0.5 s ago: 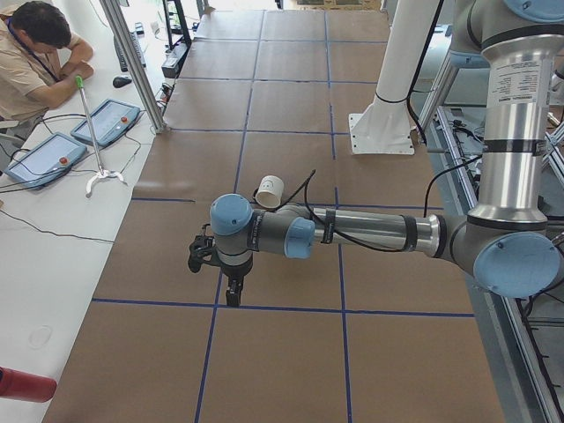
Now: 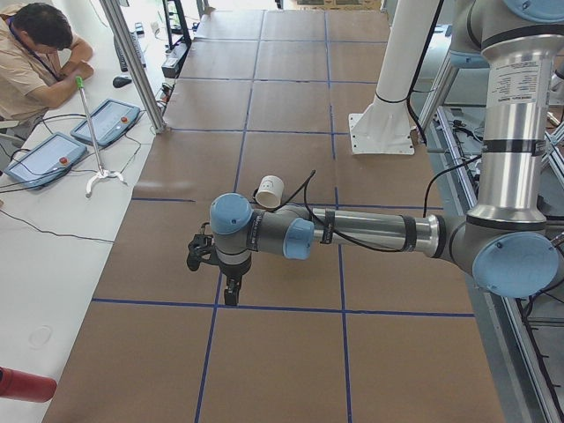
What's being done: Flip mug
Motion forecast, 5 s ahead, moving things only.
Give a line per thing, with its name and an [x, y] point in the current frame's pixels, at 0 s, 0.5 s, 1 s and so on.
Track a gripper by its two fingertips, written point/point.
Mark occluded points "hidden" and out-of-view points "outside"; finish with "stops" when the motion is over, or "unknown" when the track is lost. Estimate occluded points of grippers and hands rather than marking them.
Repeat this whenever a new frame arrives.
white mug with black handle: [269, 191] hidden hidden hidden [269, 191] [269, 191] [269, 191] [269, 191] [269, 191] [268, 178] [263, 156]
robot's left gripper: [234, 300]/[240, 270] [224, 272]/[235, 245] [237, 230]/[248, 208] [248, 211]/[252, 188] [251, 207]/[254, 184] [260, 202]/[264, 179] [267, 198]/[272, 175] [268, 190]/[272, 168] [271, 180]/[273, 164] [272, 164]/[272, 163] [265, 143]/[264, 141]

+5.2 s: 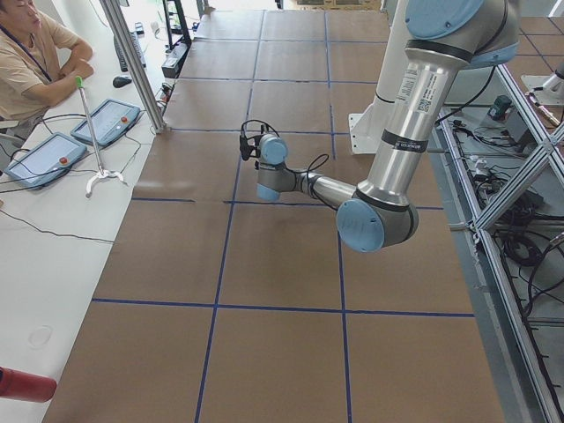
white mug with black handle: [262, 147] [262, 132] [262, 118] [270, 121] [276, 123] hidden hidden hidden hidden [276, 123] [276, 123]
robot's left gripper: [263, 137]/[263, 136] [258, 114]/[258, 113] [263, 111]/[263, 110] [275, 116]/[275, 115] [276, 117]/[276, 111] [266, 109]/[266, 93] [227, 155]/[237, 139] [212, 271]/[231, 248] [233, 304]/[248, 274] stops

